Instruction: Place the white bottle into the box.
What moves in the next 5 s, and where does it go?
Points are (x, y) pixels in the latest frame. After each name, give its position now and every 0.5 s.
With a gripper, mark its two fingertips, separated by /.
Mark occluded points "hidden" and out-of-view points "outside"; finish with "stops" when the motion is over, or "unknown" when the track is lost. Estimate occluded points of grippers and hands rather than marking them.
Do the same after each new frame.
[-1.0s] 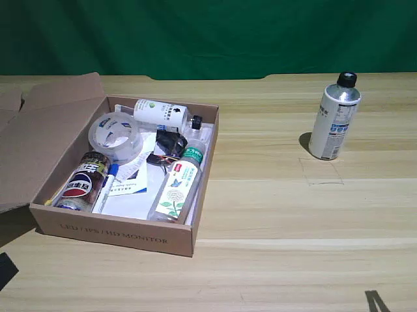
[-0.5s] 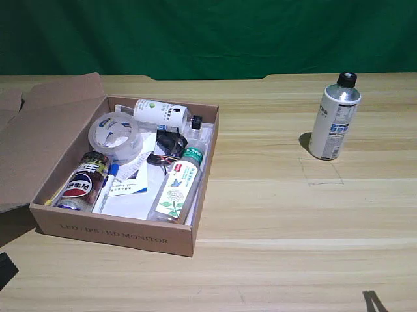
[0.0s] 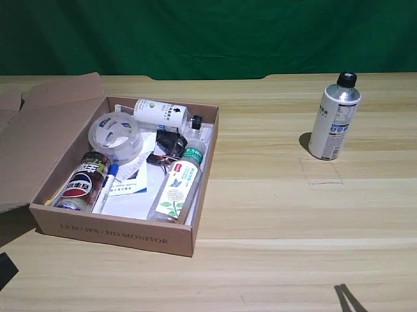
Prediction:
white bottle with black cap: (334, 118) (334, 118) (334, 118) (334, 118) (335, 118) (339, 117) (342, 116) (332, 110) (254, 97) (119, 140) (119, 154)
black robot gripper: outside outside (386, 136)/(416, 135) (368, 105)/(409, 103) (327, 104)/(377, 102) (326, 109)/(371, 108) (325, 115)/(365, 114) (312, 115)/(348, 114) (236, 109)/(269, 102) (100, 162)/(127, 143) (100, 170)/(127, 149)

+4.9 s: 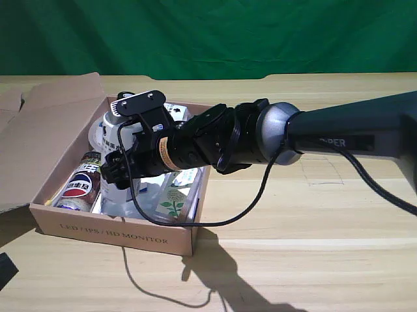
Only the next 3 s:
white bottle with black cap: (120, 151) (118, 169) stops
black robot gripper: (102, 170)/(128, 151) (98, 145)/(126, 120) (106, 49)/(123, 27) outside outside outside outside

